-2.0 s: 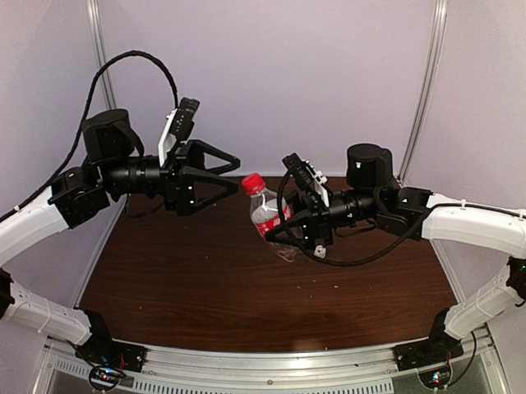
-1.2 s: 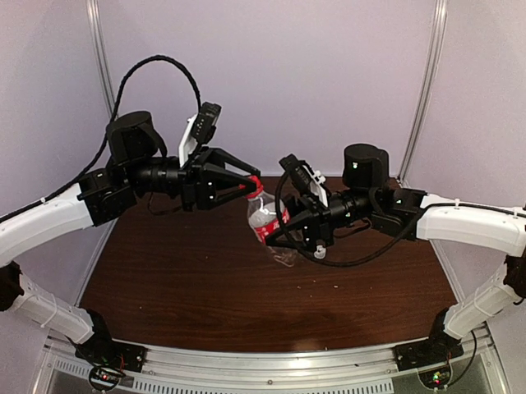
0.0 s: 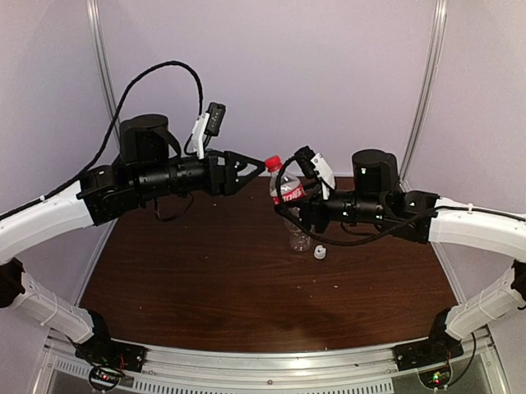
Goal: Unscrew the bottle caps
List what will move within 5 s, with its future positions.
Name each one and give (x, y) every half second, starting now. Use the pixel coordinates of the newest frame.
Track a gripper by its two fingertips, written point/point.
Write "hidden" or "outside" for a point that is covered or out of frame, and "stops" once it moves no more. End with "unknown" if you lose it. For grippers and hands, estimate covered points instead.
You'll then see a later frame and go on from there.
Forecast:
clear bottle with red label: (290, 199) (278, 213) (274, 220) (272, 223) (271, 217) (273, 213) (272, 216) (272, 220) (270, 222) (270, 214) (273, 206)
red bottle cap: (273, 163) (260, 176) (257, 180) (255, 182) (252, 176) (252, 173) (253, 177) (253, 180) (251, 182) (250, 172) (254, 166)
robot's left gripper: (246, 163)/(264, 166) (252, 164)/(255, 183) (268, 177)/(260, 193) (267, 180)/(262, 191) (261, 171)/(262, 176) (251, 168)/(260, 170) (238, 155)/(249, 163) (261, 171)/(257, 184) (262, 173)/(258, 181) (257, 164)/(259, 168) (256, 159)/(264, 160)
robot's right gripper: (276, 209)/(287, 197) (269, 230)/(270, 214) (268, 240)/(262, 225) (268, 240)/(261, 225) (264, 231)/(262, 217) (263, 226)/(266, 212) (264, 233)/(265, 219) (267, 238)/(260, 224) (267, 239)/(260, 225) (261, 226)/(261, 212) (263, 218)/(269, 204)

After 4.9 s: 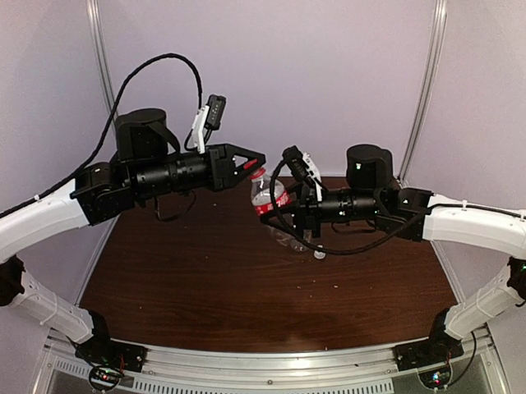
clear bottle with red label: (273, 205) (276, 212) (276, 218) (273, 220) (273, 216) (274, 205) (279, 200) (286, 203) (289, 209) (290, 214) (288, 220)
red bottle cap: (253, 165) (256, 172) (259, 176) (256, 179) (256, 174) (256, 166) (245, 280) (198, 296) (174, 300) (171, 298) (171, 296)
robot's left gripper: (256, 158)/(263, 159) (247, 150)/(262, 158) (254, 153)/(247, 170) (265, 168)/(258, 181) (263, 170)/(261, 176) (256, 160)/(263, 161) (252, 158)/(268, 162) (219, 149)/(235, 157) (200, 196)/(220, 207) (172, 241)/(195, 249) (162, 283)/(180, 287)
robot's right gripper: (262, 217)/(268, 203) (267, 224)/(270, 209) (271, 235)/(264, 219) (269, 238)/(261, 223) (266, 232)/(261, 217) (263, 214)/(270, 200) (267, 212)/(273, 198) (276, 215)/(282, 201) (279, 223)/(286, 210) (280, 228)/(287, 215) (279, 232)/(286, 220)

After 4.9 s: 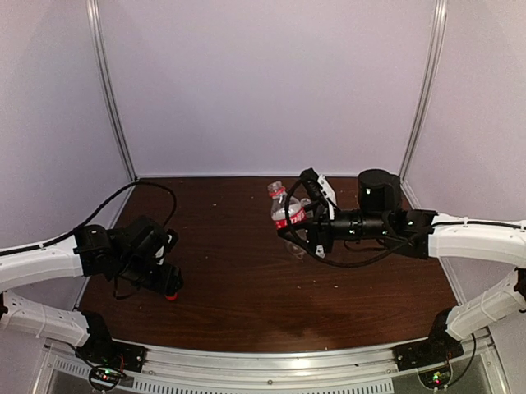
clear bottle with red label: (288, 219) (288, 222) (288, 223) (288, 223) (289, 224) (289, 225) (290, 225) (296, 217) (307, 212) (309, 215) (310, 218)
red bottle cap: (171, 296) hidden hidden hidden hidden hidden hidden hidden hidden hidden (233, 273)
robot's left gripper: (163, 278)/(182, 283) (167, 290)/(182, 293) (169, 290)/(181, 293) (170, 291)/(179, 293) (171, 291)/(179, 293) (173, 293)/(177, 294) (176, 291)/(177, 291) (200, 273)/(200, 273) (233, 269)/(233, 270) (236, 273)/(238, 275) (233, 256)/(248, 265)
robot's right gripper: (279, 232)/(286, 220) (279, 236)/(286, 223) (280, 236)/(287, 224) (280, 236)/(287, 224) (280, 237)/(287, 224) (281, 239)/(287, 227) (281, 238)/(287, 226) (286, 229)/(293, 219) (297, 222)/(304, 212) (298, 227)/(305, 217) (299, 228)/(306, 218)

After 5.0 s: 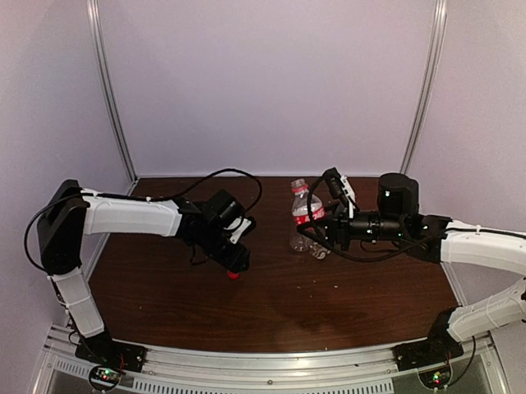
clear bottle with red label: (310, 218) (307, 219) (298, 230) (294, 233) (293, 232) (265, 222) (242, 225) (238, 233) (237, 236) stops
robot's left gripper: (233, 259)/(247, 268) (241, 208)/(257, 221) (270, 185)/(279, 196) (288, 202)/(292, 207) (288, 202)/(291, 205) (262, 193)/(268, 196) (239, 199)/(247, 204) (237, 214)/(245, 219) (236, 214)/(247, 220) (228, 211)/(248, 222) (209, 188)/(237, 200)
robot's right gripper: (299, 228)/(305, 218) (298, 231)/(303, 220) (288, 245)/(290, 233) (285, 247)/(287, 235) (284, 246)/(288, 231) (284, 245)/(298, 226) (285, 244)/(301, 226) (287, 243)/(303, 225) (287, 243)/(303, 225) (287, 242)/(304, 225) (293, 228)/(317, 215)

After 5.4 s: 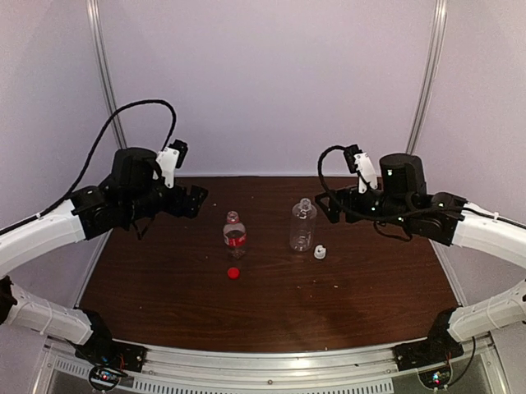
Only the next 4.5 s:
robot's left gripper: (174, 181)/(206, 192) (140, 177)/(174, 184) (137, 178)/(170, 183) (139, 189)/(171, 193) (132, 190)/(163, 192) (124, 185)/(154, 187) (127, 185)/(157, 188) (124, 185)/(154, 188) (124, 188)/(155, 191) (126, 189)/(156, 192)
robot's right gripper: (317, 199)/(346, 191) (349, 168)/(381, 164) (363, 164)/(393, 163) (372, 168)/(400, 170) (368, 176)/(396, 176) (374, 171)/(402, 171) (378, 173)/(405, 173) (384, 182)/(411, 182) stops

